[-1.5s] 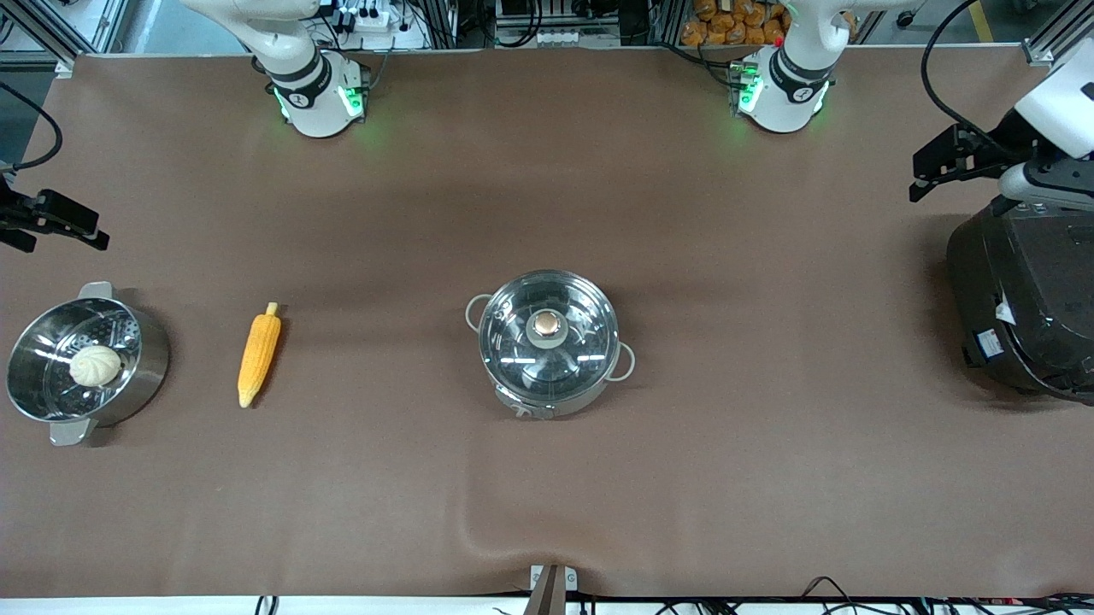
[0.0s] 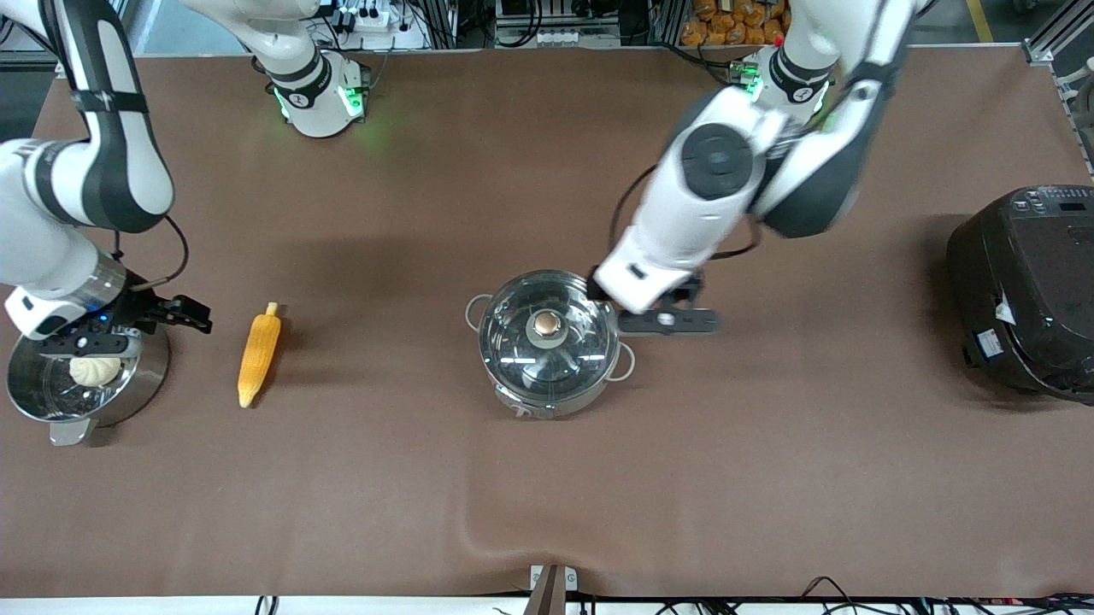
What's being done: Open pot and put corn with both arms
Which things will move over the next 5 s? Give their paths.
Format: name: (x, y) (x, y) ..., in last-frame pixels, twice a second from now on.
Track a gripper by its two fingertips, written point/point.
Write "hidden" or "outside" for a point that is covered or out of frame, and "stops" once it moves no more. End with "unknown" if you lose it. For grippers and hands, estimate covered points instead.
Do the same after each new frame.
yellow corn cob: (258, 355) (258, 355) (258, 355) (254, 357) (267, 362) (327, 364) (489, 339) (540, 340) stops
glass lid with metal knob: (547, 335) (547, 335) (547, 335) (547, 336) (566, 345) (720, 387) (750, 398) stops
robot's left gripper: (597, 306)/(655, 306) (527, 311)/(579, 311) (522, 324)/(574, 326) (531, 328)/(560, 329) (540, 332)/(568, 332) (714, 393)/(742, 382) (753, 408)/(777, 397) (739, 401)/(778, 386) (803, 376)/(855, 357) (869, 303)/(936, 291) (905, 233)/(980, 237)
robot's right gripper: (155, 330)/(207, 329) (201, 340)/(248, 340) (223, 347)/(265, 348) (243, 347)/(270, 347) (253, 353)/(271, 351) (305, 357)/(324, 353) (495, 313)/(514, 314) (537, 321)/(556, 324) (519, 322)/(567, 330) (385, 345)/(441, 354) (186, 331)/(248, 335)

